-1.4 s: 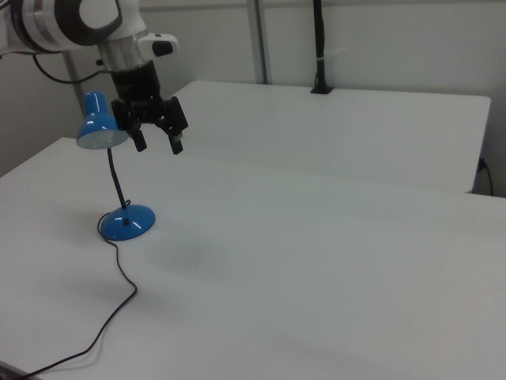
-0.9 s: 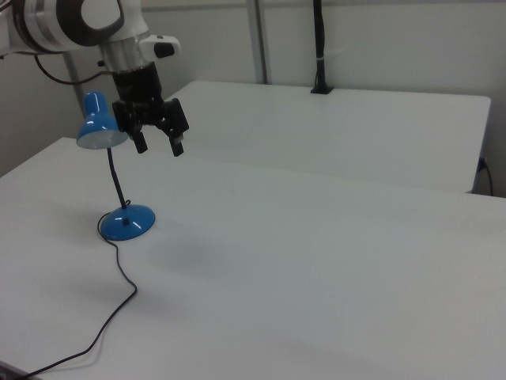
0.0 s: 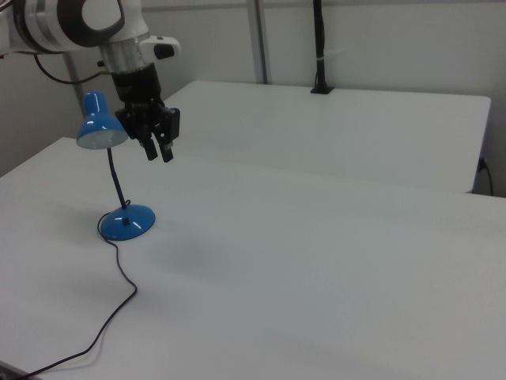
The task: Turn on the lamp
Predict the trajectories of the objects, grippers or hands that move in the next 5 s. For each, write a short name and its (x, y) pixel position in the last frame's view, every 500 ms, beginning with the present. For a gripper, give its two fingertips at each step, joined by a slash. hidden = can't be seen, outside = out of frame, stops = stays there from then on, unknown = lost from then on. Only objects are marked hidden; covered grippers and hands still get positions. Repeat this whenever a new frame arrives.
gripper: (171, 160)/(154, 158) (156, 165)/(156, 165) (141, 201)/(140, 201) (129, 221)/(128, 221) (127, 215)/(126, 215) (125, 214)/(125, 214) (127, 214)/(127, 214) (126, 218)/(126, 218) stops

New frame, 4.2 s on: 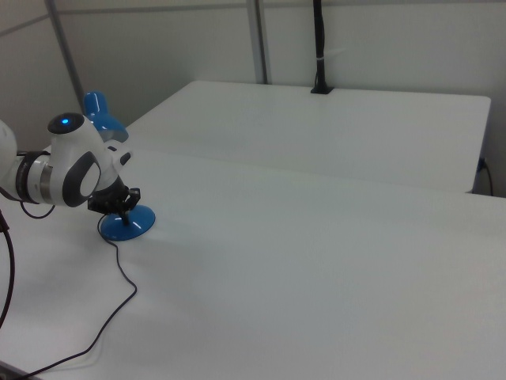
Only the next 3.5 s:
gripper: (126, 218)/(126, 218) (126, 218)/(126, 218) (127, 219)/(127, 219) (127, 218)/(127, 218) (129, 220)/(129, 220) (143, 214)/(142, 214) (152, 171)/(150, 171) (161, 159)/(145, 158)

